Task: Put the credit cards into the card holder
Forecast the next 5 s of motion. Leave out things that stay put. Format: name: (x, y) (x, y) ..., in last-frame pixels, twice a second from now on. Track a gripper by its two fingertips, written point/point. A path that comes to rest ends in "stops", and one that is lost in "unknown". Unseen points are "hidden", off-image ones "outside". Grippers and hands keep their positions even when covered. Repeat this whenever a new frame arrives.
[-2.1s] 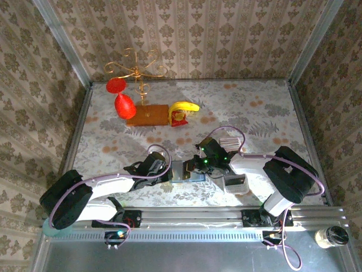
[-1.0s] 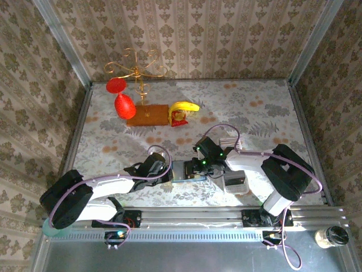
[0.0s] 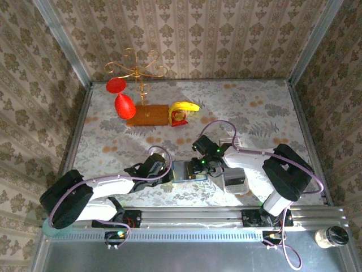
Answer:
black credit card: (189, 170) (186, 171) (182, 171) (182, 171) (180, 172) stops
robot's right gripper: (191, 172)/(196, 172) (188, 173)/(192, 172) (185, 173)/(189, 172) (186, 172)/(189, 172) (184, 173)/(187, 173) (196, 176)/(203, 176) (194, 180)/(202, 180) (193, 181)/(201, 180) (189, 178)/(197, 178) (185, 176)/(193, 176) (189, 175)/(198, 175)

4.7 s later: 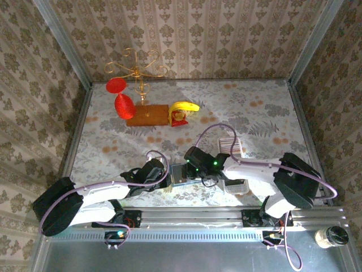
robot's left gripper: (169, 178)/(171, 178) (170, 178)/(171, 178) (170, 178)/(171, 178) (172, 177)/(172, 177) (169, 177)/(170, 177) (156, 176)/(159, 175) (149, 178)/(155, 177) (152, 176)/(158, 174) (157, 174)/(163, 173) (159, 174)/(164, 173) (161, 174)/(165, 173)
robot's right gripper: (185, 174)/(194, 174) (190, 177)/(199, 177) (187, 176)/(197, 176) (181, 173)/(190, 174) (179, 173)/(187, 174) (176, 173)/(184, 174) (163, 168)/(171, 169) (188, 150)/(196, 142) (233, 182)/(229, 163) (235, 183)/(229, 165) (235, 181)/(230, 168)

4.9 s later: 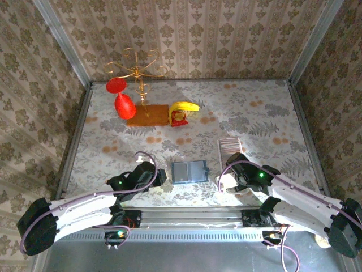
black credit card: hidden hidden hidden hidden hidden hidden hidden (214, 158) (199, 163) (194, 166) (193, 168)
robot's left gripper: (160, 173)/(165, 172) (161, 174)/(165, 173) (163, 174)/(166, 173) (164, 174)/(166, 174) (164, 174)/(166, 174) (165, 175)/(166, 175) (165, 175)/(166, 175) (165, 172)/(167, 172) (165, 171)/(171, 169) (170, 173)/(177, 171) (171, 174)/(176, 174)
robot's right gripper: (235, 181)/(230, 166) (235, 178)/(232, 170) (235, 177)/(233, 172) (235, 176)/(234, 173) (235, 176)/(234, 173) (236, 175)/(235, 172) (237, 175)/(237, 175) (225, 163)/(225, 163) (197, 162)/(197, 162) (194, 166)/(194, 166) (194, 167)/(194, 167)

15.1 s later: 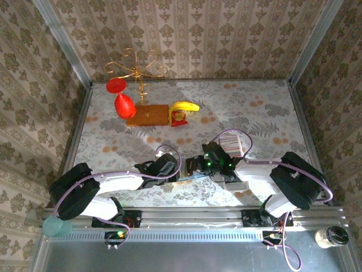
black credit card: (191, 167) (191, 168) (191, 169) (189, 169) (187, 169) (185, 169) (184, 169) (184, 169) (181, 170) stops
robot's right gripper: (191, 167)/(191, 167) (192, 169)/(192, 169) (190, 170)/(195, 171) (190, 171)/(194, 171) (192, 171)/(196, 171) (190, 170)/(193, 170) (184, 169)/(188, 169) (188, 167)/(191, 167) (185, 169)/(188, 169) (182, 169)/(188, 169) (195, 171)/(203, 170)

